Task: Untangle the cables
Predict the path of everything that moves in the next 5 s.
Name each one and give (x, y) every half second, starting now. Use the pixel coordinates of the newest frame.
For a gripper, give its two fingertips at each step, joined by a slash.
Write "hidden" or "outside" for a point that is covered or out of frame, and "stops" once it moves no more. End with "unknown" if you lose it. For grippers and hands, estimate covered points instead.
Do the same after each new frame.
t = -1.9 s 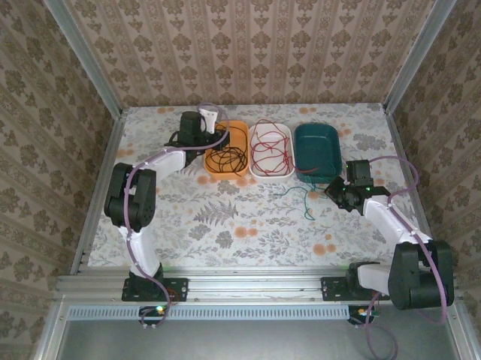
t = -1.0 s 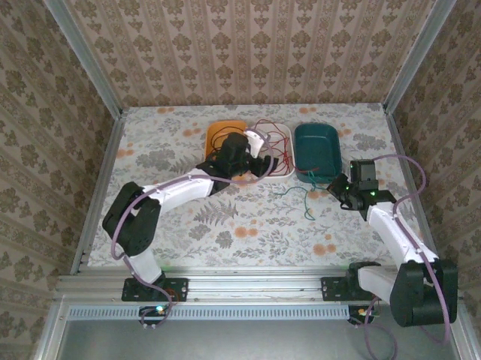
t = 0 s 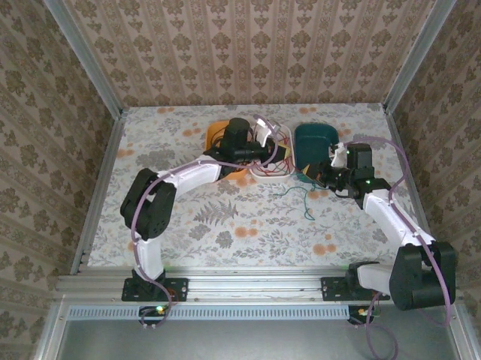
green cable: (308, 191) (309, 188) (310, 185) (311, 183) (312, 181) (313, 180) (315, 176) (317, 167) (317, 155) stops
robot's left gripper: (288, 149)/(289, 150) (266, 143)/(277, 146) (242, 131)/(259, 134) (251, 142)/(269, 147) (251, 144)/(269, 148) (252, 146)/(270, 150) (253, 144)/(272, 148) (255, 146)/(274, 150) (255, 153)/(274, 158) (253, 157)/(272, 162) (253, 158)/(272, 163)
robot's right gripper: (305, 171)/(305, 172) (309, 162)/(310, 162) (326, 156)/(327, 157) (325, 148)/(335, 156) (319, 187)/(329, 194) (303, 204)/(312, 208) (305, 208)/(306, 208) (308, 185)/(308, 185) (311, 148)/(314, 150) (321, 167)/(330, 174) (323, 185)/(333, 194)

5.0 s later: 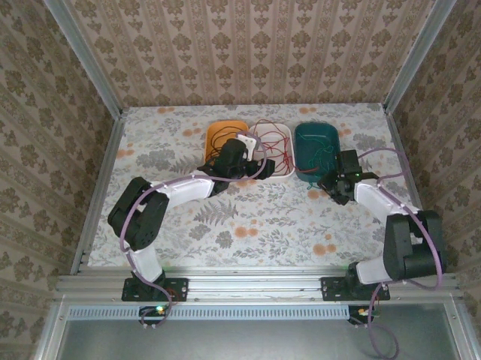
robot's left gripper: (253, 158)/(272, 163) (252, 159)/(271, 164) (252, 159)/(271, 165) (253, 158)/(273, 163) (253, 158)/(273, 163) (253, 158)/(273, 163) (254, 155)/(273, 160) (246, 156)/(266, 160) (244, 155)/(264, 159) stops
robot's right gripper: (323, 185)/(333, 194) (322, 178)/(331, 187) (323, 181)/(333, 190) (314, 170)/(322, 177) (305, 166)/(309, 170) (305, 165)/(306, 165) (298, 153)/(298, 154) (279, 161)/(279, 161) (270, 160)/(280, 164) (285, 145)/(295, 149) (278, 148)/(279, 149)

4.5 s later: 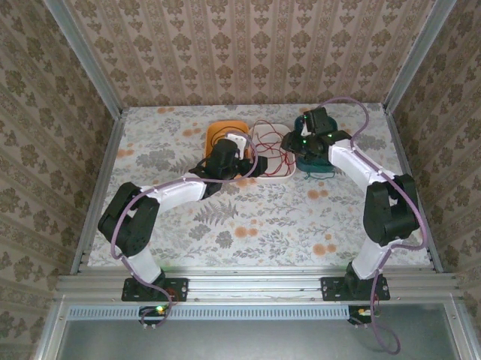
robot's left gripper: (244, 155)/(264, 159) (243, 154)/(264, 158) (240, 154)/(261, 157) (240, 154)/(261, 158) (240, 154)/(261, 157) (245, 151)/(265, 156) (269, 152)/(288, 160) (263, 161)/(282, 167) stops
robot's right gripper: (285, 145)/(295, 149) (279, 149)/(279, 149) (264, 154)/(265, 154) (262, 156)/(272, 157) (262, 133)/(277, 135) (273, 127)/(292, 128) (318, 165)/(333, 176) (314, 162)/(323, 171) (313, 161)/(315, 164) (317, 162)/(317, 162) (316, 171)/(321, 179)

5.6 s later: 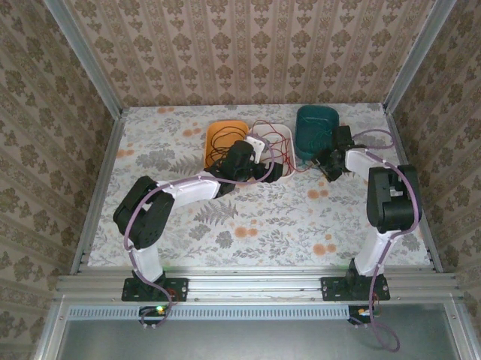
green cable: (319, 144) (319, 142) (319, 142) (320, 139) (320, 137) (320, 137) (318, 137) (319, 137) (317, 132) (315, 128) (319, 126)
teal bin: (316, 133) (317, 133) (317, 132) (317, 131) (318, 130) (319, 129) (315, 130) (321, 123) (322, 115) (323, 109) (330, 104)
robot's left gripper: (261, 160)/(280, 166) (270, 152)/(289, 159) (316, 168)/(328, 180) (311, 161)/(323, 175) (312, 158)/(326, 171) (310, 154)/(326, 167) (300, 143)/(316, 156) (300, 153)/(315, 163) (302, 152)/(315, 159) (301, 145)/(312, 149) (303, 144)/(304, 145)
robot's right gripper: (314, 163)/(324, 174) (323, 165)/(333, 176) (345, 162)/(352, 176) (348, 168)/(353, 181) (339, 162)/(345, 175) (326, 146)/(333, 157) (328, 154)/(329, 155) (332, 154)/(332, 156) (327, 150)/(327, 151) (325, 145)/(325, 146) (329, 142)/(329, 143)

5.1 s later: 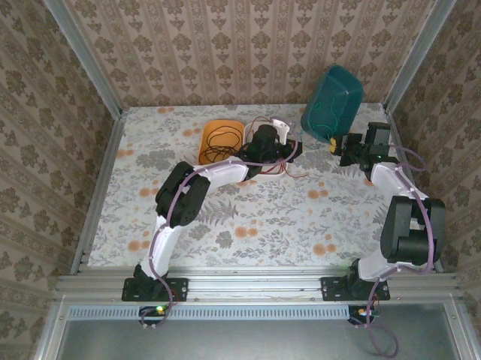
green cable: (319, 126) (317, 131) (319, 131) (319, 138) (319, 145) (319, 150) stops
teal bin: (331, 103) (329, 109) (316, 114) (315, 121) (318, 127) (320, 134) (322, 139) stops
robot's left gripper: (303, 145)/(303, 145) (303, 144)/(303, 144) (317, 137)/(318, 137) (298, 118)/(298, 118) (294, 113)/(315, 119) (265, 113)/(289, 117) (247, 140)/(272, 141) (242, 143)/(266, 141) (237, 149)/(262, 146) (236, 147)/(261, 144) (224, 148)/(248, 143)
robot's right gripper: (331, 142)/(330, 143) (331, 147)/(331, 149) (328, 148)/(328, 149) (324, 153)/(325, 155) (324, 155)/(325, 157) (337, 166)/(338, 168) (332, 160)/(338, 173) (303, 167)/(313, 177) (303, 178)/(304, 179) (298, 165)/(299, 166) (277, 143)/(277, 144)

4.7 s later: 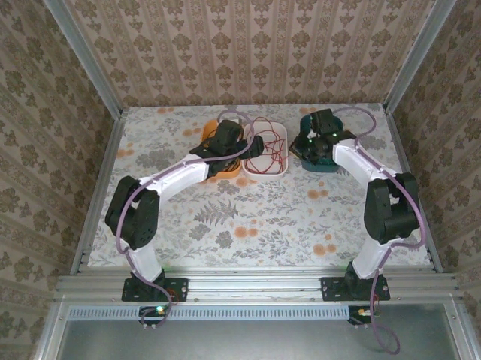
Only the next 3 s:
robot's left gripper: (233, 147)/(258, 143) (218, 147)/(242, 140) (195, 146)/(220, 137) (138, 157)/(163, 141) (126, 175)/(152, 167) (134, 171)/(160, 168) (137, 173)/(163, 171)
robot's right gripper: (291, 152)/(292, 152) (265, 149)/(266, 149) (260, 152)/(274, 153) (301, 126)/(320, 131) (328, 166)/(355, 172) (328, 152)/(356, 155) (326, 169)/(353, 171)

